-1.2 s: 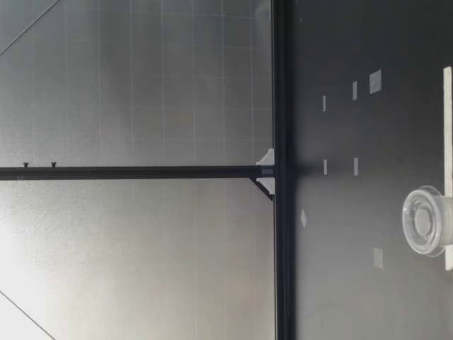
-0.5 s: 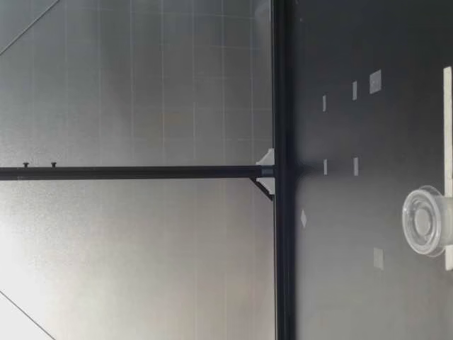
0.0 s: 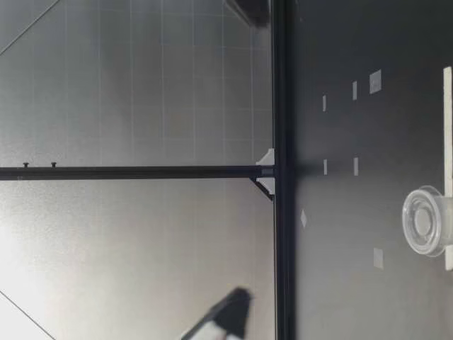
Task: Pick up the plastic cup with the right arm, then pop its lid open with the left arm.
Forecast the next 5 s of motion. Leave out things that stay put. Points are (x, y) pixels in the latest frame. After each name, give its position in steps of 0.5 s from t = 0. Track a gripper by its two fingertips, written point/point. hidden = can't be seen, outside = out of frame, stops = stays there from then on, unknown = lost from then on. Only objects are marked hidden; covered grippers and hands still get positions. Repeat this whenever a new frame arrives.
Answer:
clear plastic cup: (431, 221) (431, 221) (431, 221) (431, 219) (432, 212) (432, 212) (432, 212) (433, 213) (399, 209) (240, 178) (134, 141)
clear plastic lid: (422, 222) (422, 222) (422, 222) (423, 223) (430, 229) (430, 229) (430, 229) (430, 230) (395, 224) (226, 186) (113, 144)
left gripper: (247, 292)/(239, 288) (335, 260)/(325, 254) (392, 237)/(382, 231) (421, 243)/(412, 238) (428, 245)/(418, 239) (432, 246)/(423, 240) (438, 248)/(429, 241) (433, 247)/(424, 240) (400, 239)/(391, 233) outside (126, 184)/(139, 185)
right gripper: (263, 26)/(255, 27) (372, 99)/(362, 102) (405, 119)/(392, 123) (439, 155)/(417, 157) (452, 179)/(430, 178) (447, 185)/(417, 182) (451, 200)/(421, 196) (452, 214)/(428, 208) (418, 207)/(399, 201) (256, 170)/(249, 164) (149, 139)/(164, 134)

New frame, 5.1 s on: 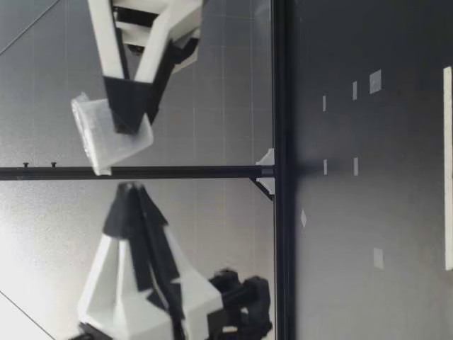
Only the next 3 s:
clear plastic cup: (113, 133) (112, 110) (205, 130) (166, 129) (127, 128) (123, 130) (127, 132)
clear plastic lid: (90, 135) (88, 113) (142, 150) hidden hidden hidden hidden
left gripper: (126, 184)/(139, 185) (77, 189)/(173, 167) (23, 198)/(133, 177) (88, 230)/(153, 207) (154, 263)/(174, 236) (150, 262)/(162, 235) (132, 254)/(146, 227)
right gripper: (127, 132)/(147, 127) (127, 108)/(147, 106) (226, 130)/(222, 125) (183, 130)/(192, 131) (139, 129)/(161, 137) (135, 132)/(159, 140) (139, 135)/(162, 142)

